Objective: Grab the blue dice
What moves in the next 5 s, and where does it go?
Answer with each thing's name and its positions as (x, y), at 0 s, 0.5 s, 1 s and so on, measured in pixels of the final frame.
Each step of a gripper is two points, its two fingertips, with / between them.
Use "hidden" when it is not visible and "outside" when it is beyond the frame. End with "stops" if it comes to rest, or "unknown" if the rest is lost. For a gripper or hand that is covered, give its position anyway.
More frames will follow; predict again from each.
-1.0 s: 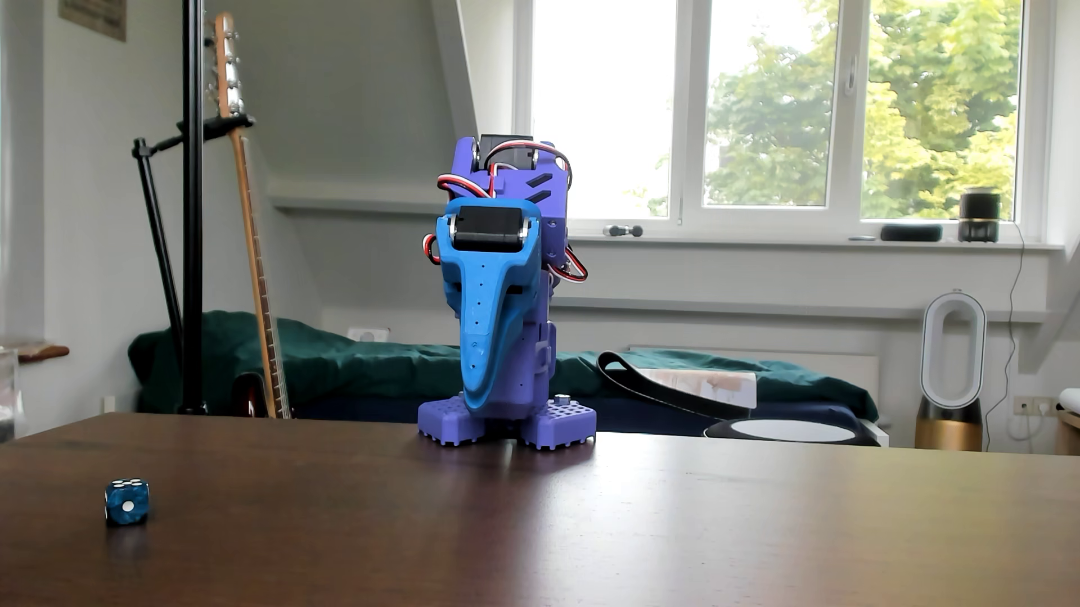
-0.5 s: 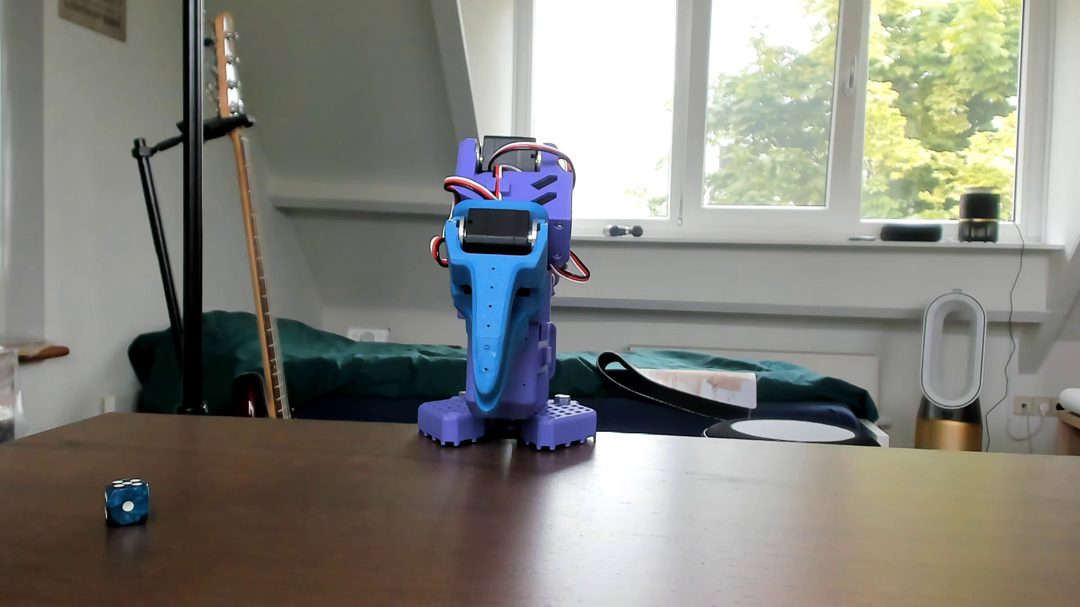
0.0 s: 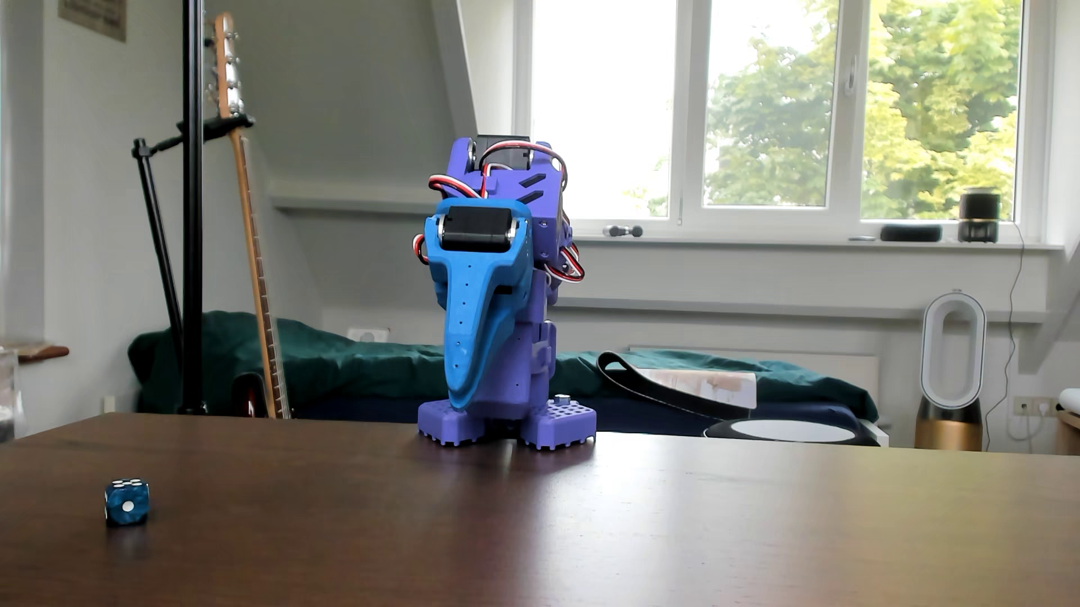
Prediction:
blue dice with white pips: (127, 502) (127, 502) (127, 502) (127, 502) (127, 502) (127, 502) (125, 502) (125, 502) (125, 502) (130, 478) (162, 370)
blue robot gripper: (459, 406)/(462, 413) (432, 83)/(435, 91) (196, 289)/(217, 297) (176, 416)/(202, 416) (138, 436)/(198, 428) (130, 448)/(195, 439) (127, 497)/(194, 477) (127, 509)/(194, 486) (122, 508)/(189, 487) (103, 482)/(171, 471) (135, 373)/(191, 375)

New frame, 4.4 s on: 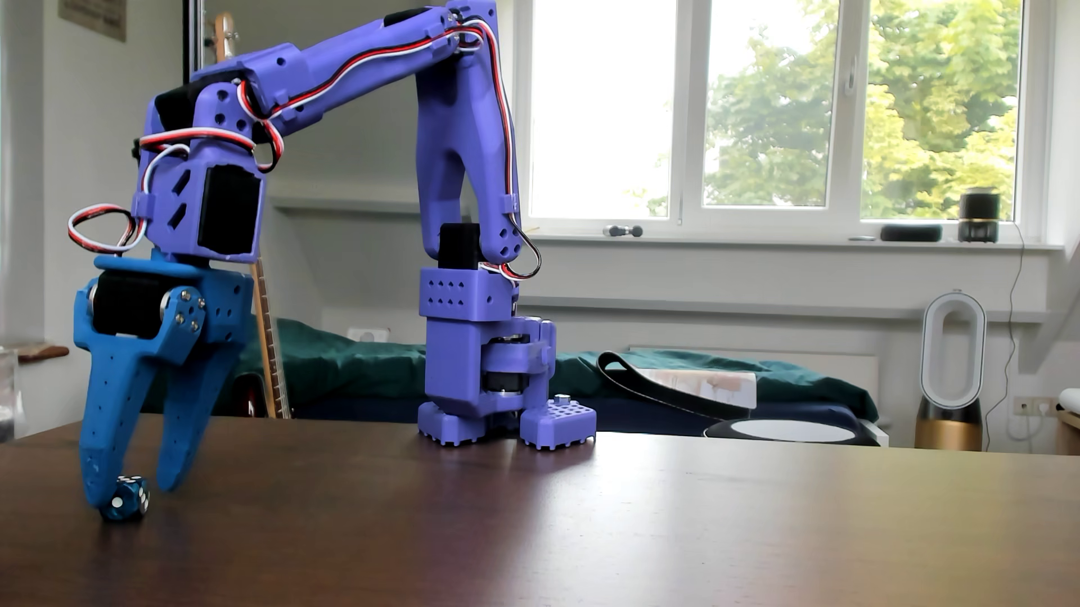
blue dice with white pips: (123, 499) (156, 391) (188, 284) (232, 188) (300, 165) (291, 249) (281, 379) (146, 529) (113, 560) stops
blue robot gripper: (96, 504)/(167, 491) (129, 395)/(187, 394) (161, 286)/(207, 298) (207, 186)/(239, 212) (282, 149)/(302, 190) (280, 201)/(300, 248) (305, 167)/(324, 246) (308, 157)/(329, 246) (330, 243)/(343, 287) (414, 371)/(420, 380) (435, 405)/(440, 408)

